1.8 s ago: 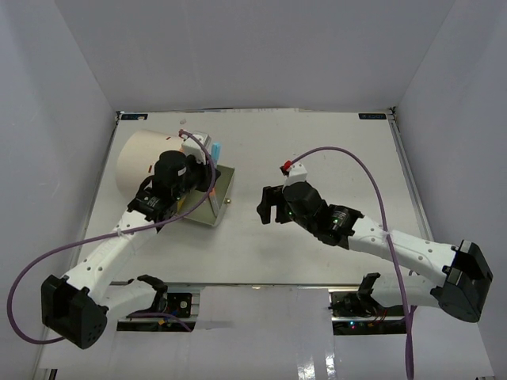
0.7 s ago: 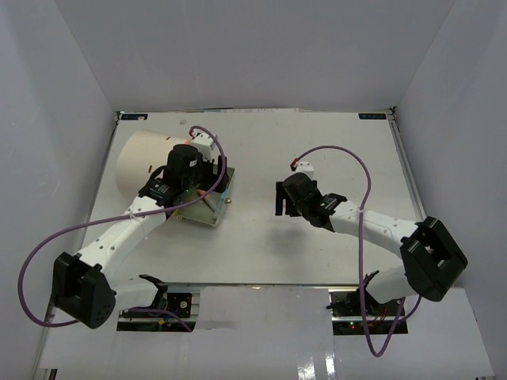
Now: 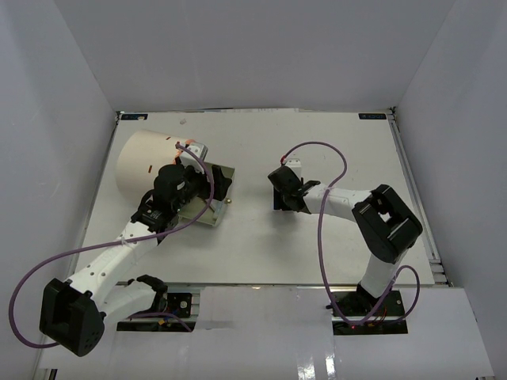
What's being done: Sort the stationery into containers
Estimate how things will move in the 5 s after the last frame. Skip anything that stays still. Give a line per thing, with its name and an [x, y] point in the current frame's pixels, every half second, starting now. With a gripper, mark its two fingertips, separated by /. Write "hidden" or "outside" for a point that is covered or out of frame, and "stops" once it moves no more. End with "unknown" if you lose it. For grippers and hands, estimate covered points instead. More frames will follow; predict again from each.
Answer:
purple highlighter: hidden hidden hidden [268, 168] [269, 168] [270, 166] [268, 165] [251, 165] [224, 164] [223, 168] [222, 171]
robot's left gripper: [208, 172]/[231, 180] [210, 172]/[232, 179] [220, 174]/[240, 178] [253, 170]/[272, 175] [264, 166]/[281, 167] [272, 167]/[281, 167] [276, 168]/[279, 168] [250, 163]/[253, 163] [226, 168]/[229, 169] [224, 170]/[227, 171] [224, 171]/[228, 173]
robot's right gripper: [280, 203]/[293, 203] [284, 202]/[290, 202] [282, 193]/[288, 193] [267, 183]/[273, 181] [268, 185]/[274, 183] [269, 183]/[275, 181] [269, 184]/[275, 182] [273, 201]/[294, 197] [285, 184]/[305, 183] [283, 187]/[301, 185] [280, 189]/[295, 183]

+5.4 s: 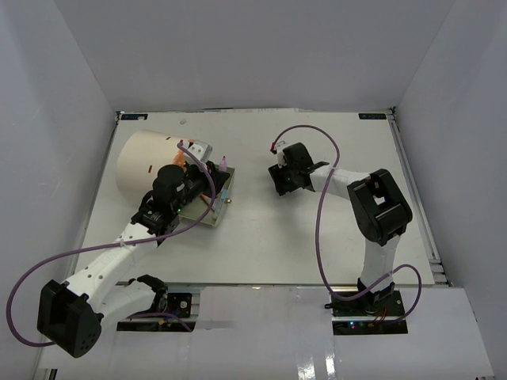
purple highlighter: [223, 171] [223, 172] [224, 172] [224, 172] [224, 172] [225, 172] [225, 172] [226, 173] [226, 173] [228, 175] [232, 179]
purple highlighter cap: hidden hidden hidden [276, 190] [276, 188] [276, 188] [276, 188] [276, 188] [275, 188] [275, 184] [271, 171]
robot's left gripper: [226, 172]/[229, 173] [227, 172]/[230, 174] [227, 172]/[230, 174] [227, 173]/[231, 174] [227, 173]/[231, 174] [228, 173]/[231, 174] [228, 173]/[231, 175] [228, 174]/[232, 175] [229, 174]/[232, 176] [230, 175]/[233, 176] [238, 180]/[240, 182]
robot's right gripper: [276, 190]/[289, 184] [267, 202]/[277, 192] [273, 204]/[285, 193] [283, 195]/[296, 187] [283, 184]/[295, 177] [286, 175]/[300, 172] [271, 170]/[286, 171] [269, 183]/[283, 183] [270, 186]/[282, 187] [274, 187]/[279, 187] [265, 159]/[271, 158]

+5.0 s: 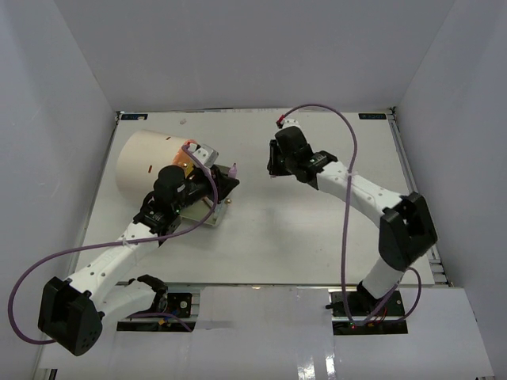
purple highlighter: [231, 178] [239, 190] [242, 195] [244, 194] [245, 193] [245, 192] [245, 191] [246, 187] stops
purple highlighter cap: [273, 172] [251, 158] [240, 159] [240, 164] [241, 169] [242, 171] stops
robot's left gripper: [236, 178]/[239, 180] [247, 190]/[248, 193] [249, 195]/[251, 198] [252, 194]/[253, 197] [253, 193]/[254, 196] [253, 191]/[253, 195] [253, 189]/[253, 193] [255, 186]/[255, 190] stops
robot's right gripper: [269, 167]/[275, 167] [247, 143]/[251, 140] [235, 153]/[237, 148] [236, 159]/[236, 154] [237, 164]/[237, 159] [238, 167]/[239, 161] [239, 168]/[239, 163] [240, 168]/[240, 162] [242, 168]/[241, 162] [242, 168]/[242, 162] [237, 169]/[237, 163]

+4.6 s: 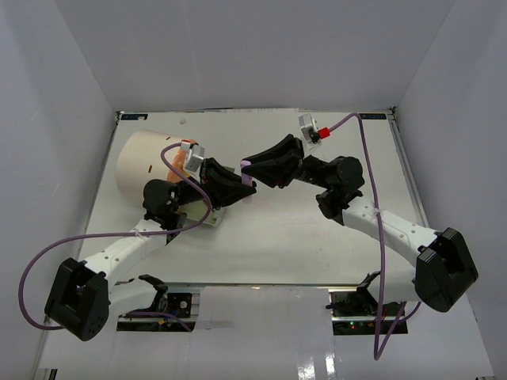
purple highlighter cap: [246, 170] [245, 172] [244, 173] [244, 176] [244, 178] [246, 180] [246, 176] [247, 177] [248, 181] stops
robot's right gripper: [241, 168]/[241, 162] [238, 169]/[238, 164] [240, 172]/[240, 167] [239, 178]/[239, 172] [238, 187]/[238, 178] [239, 193]/[239, 178] [245, 206]/[246, 187] [254, 196]/[263, 171] [242, 174]/[250, 149] [237, 172]/[241, 157] [238, 172]/[239, 165]

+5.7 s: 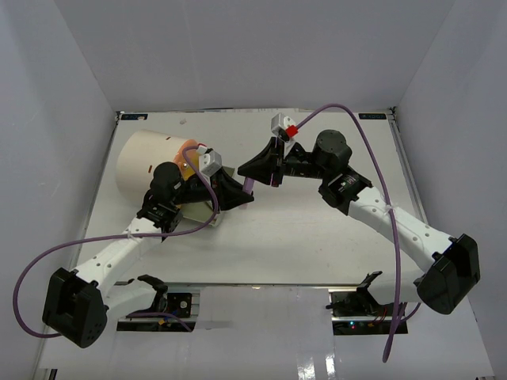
purple highlighter: [247, 192] [247, 188] [248, 184] [246, 180] [242, 176] [234, 171] [220, 169] [207, 199] [205, 197] stops
purple highlighter cap: [249, 183] [249, 180] [249, 177] [248, 173] [244, 169] [237, 163] [225, 156] hidden [215, 192] stops
robot's left gripper: [253, 193]/[254, 196] [253, 188]/[254, 191] [253, 184]/[254, 188] [251, 168]/[252, 171] [249, 173]/[250, 176] [241, 177]/[243, 179] [221, 173]/[224, 175] [209, 185]/[224, 190] [197, 131]/[225, 136] [144, 131]/[171, 127] [149, 138]/[175, 133]
robot's right gripper: [237, 172]/[237, 171] [236, 169]/[236, 168] [236, 166]/[236, 165] [234, 173]/[234, 172] [233, 178]/[234, 175] [245, 184]/[251, 170] [263, 206]/[279, 184] [262, 214]/[279, 194] [247, 219]/[260, 199] [232, 214]/[241, 200] [222, 206]/[228, 196]

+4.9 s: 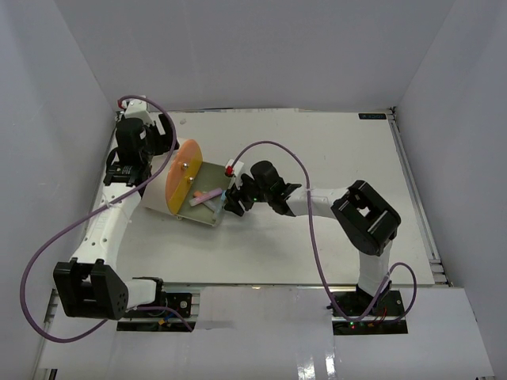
blue highlighter: [220, 204] [209, 201] hidden hidden hidden hidden hidden hidden hidden hidden hidden
grey-green drawer with brass knob: [206, 194] [197, 191] [182, 188] [177, 186] stops
robot's left gripper: [148, 137]/[174, 133] [154, 137]/[179, 134] [159, 137]/[183, 134] [162, 137]/[186, 134] [163, 137]/[187, 134] [164, 137]/[187, 134] [165, 137]/[188, 135] [162, 136]/[186, 132] [119, 126]/[152, 126] [118, 160]/[151, 157] [121, 166]/[153, 162]
robot's right gripper: [225, 207]/[232, 195] [214, 200]/[219, 191] [198, 192]/[203, 181] [188, 186]/[194, 173] [196, 190]/[203, 175] [189, 201]/[196, 188] [183, 198]/[190, 186] [210, 176]/[226, 157] [316, 136]/[350, 127] [376, 166]/[412, 163] [376, 172]/[412, 167]

